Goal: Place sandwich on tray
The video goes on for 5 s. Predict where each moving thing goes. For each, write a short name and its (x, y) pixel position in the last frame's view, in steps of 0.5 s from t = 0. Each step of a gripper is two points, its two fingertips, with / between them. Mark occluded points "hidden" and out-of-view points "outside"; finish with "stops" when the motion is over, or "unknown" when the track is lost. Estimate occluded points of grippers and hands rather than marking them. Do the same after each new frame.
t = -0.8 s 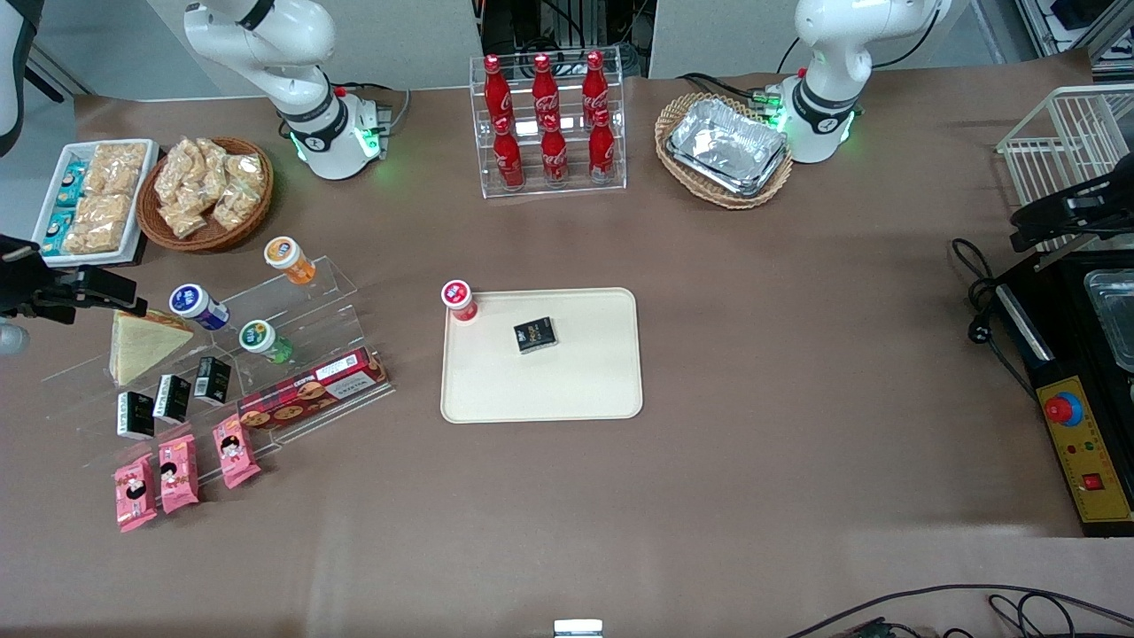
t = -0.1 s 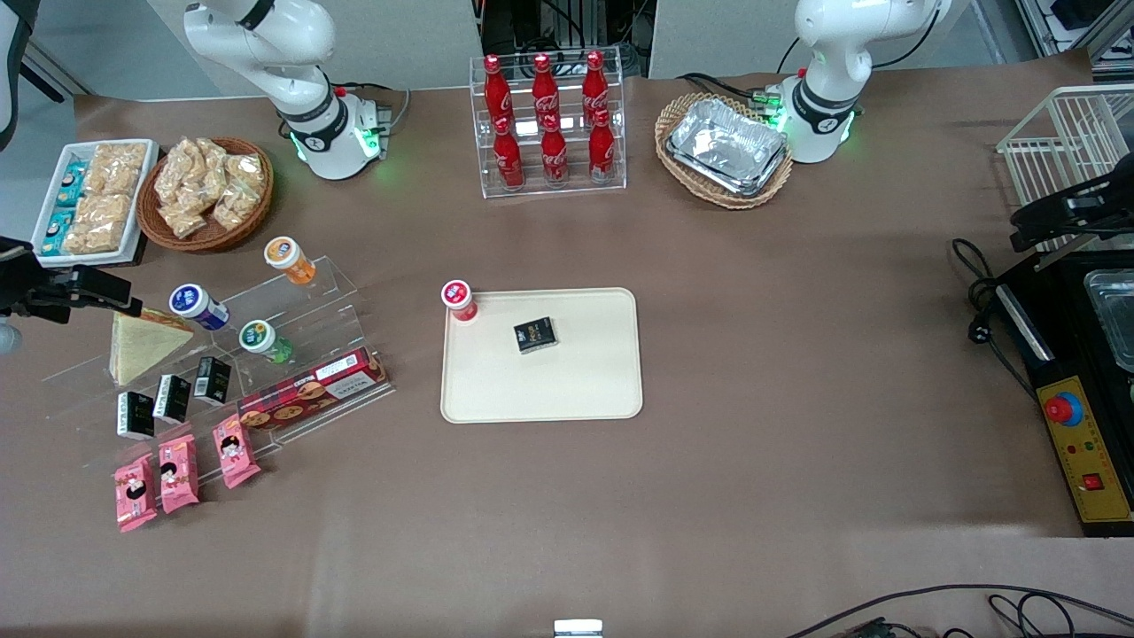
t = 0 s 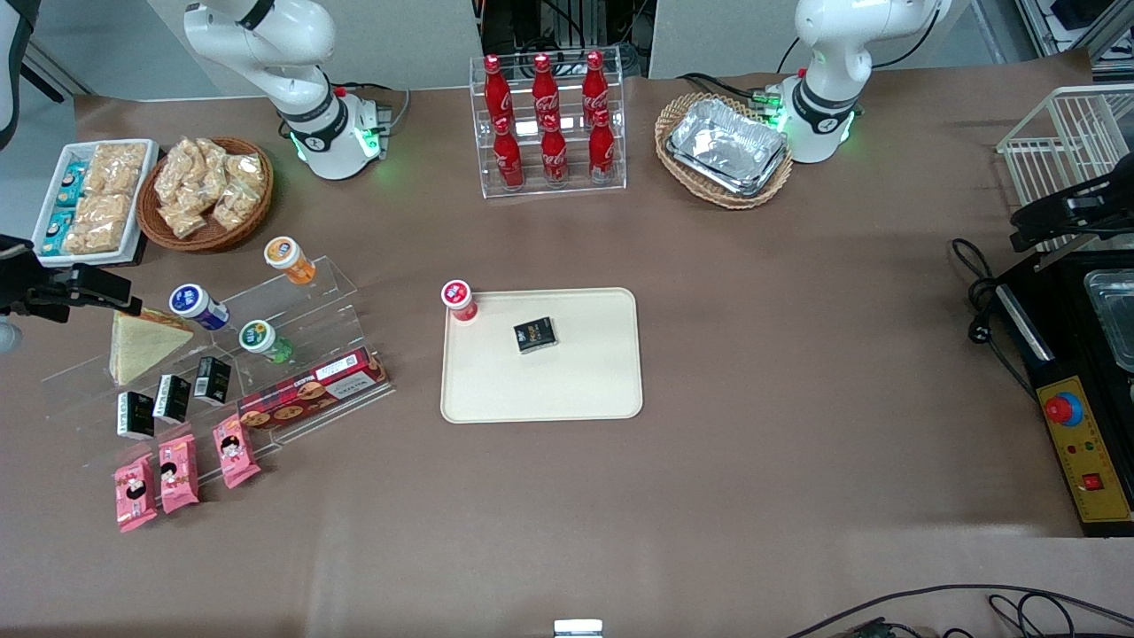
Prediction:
wrapped triangular sandwich: (145, 340) (145, 340) (145, 340) (145, 340) (145, 340) (145, 340) (145, 340) (145, 340) (145, 340) (121, 347) (89, 356)
gripper: (72, 315)/(138, 309) (75, 311)/(144, 304) (37, 296)/(103, 309) (32, 282)/(78, 320) (50, 306)/(85, 346) (95, 318)/(126, 354) (94, 306)/(121, 343) (104, 317)/(130, 352) (118, 324)/(140, 352) (122, 340)/(129, 347) (69, 347)/(77, 352)

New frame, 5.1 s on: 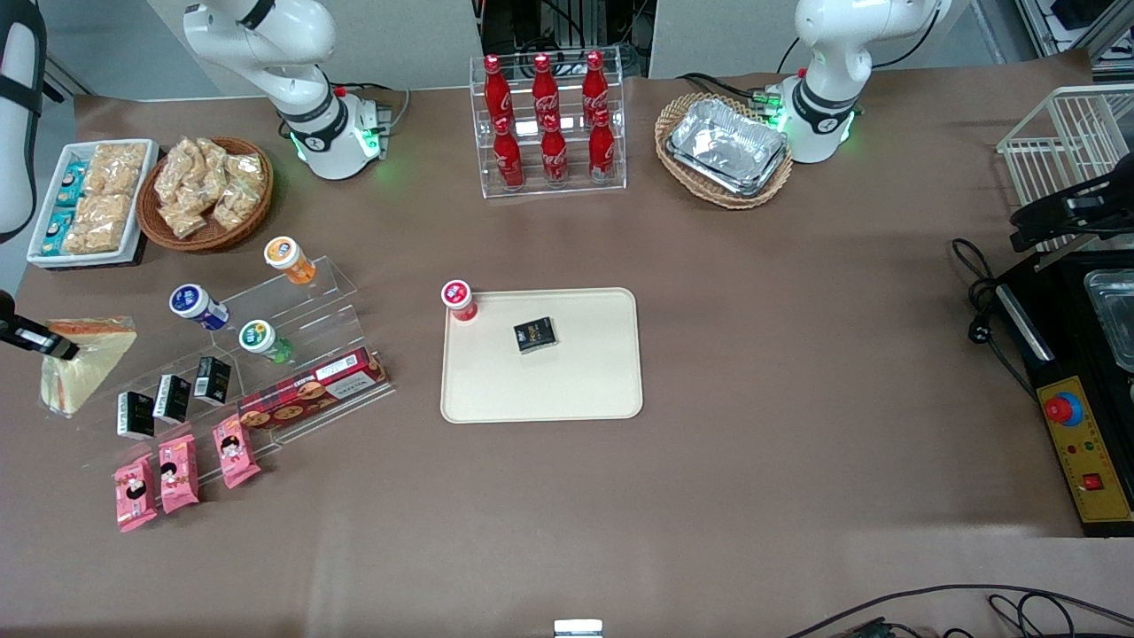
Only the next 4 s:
wrapped triangular sandwich: (82, 358) (176, 378) (288, 370) (426, 360) (491, 358) (508, 365) (517, 375) (526, 384) (526, 385)
gripper: (62, 350)/(72, 354) (154, 370)/(168, 367) (260, 361)/(272, 351) (403, 351)/(409, 337) (491, 348)/(492, 335) (508, 377)/(508, 365) (521, 388)/(520, 371) (511, 415)/(521, 367) (421, 395)/(460, 349)

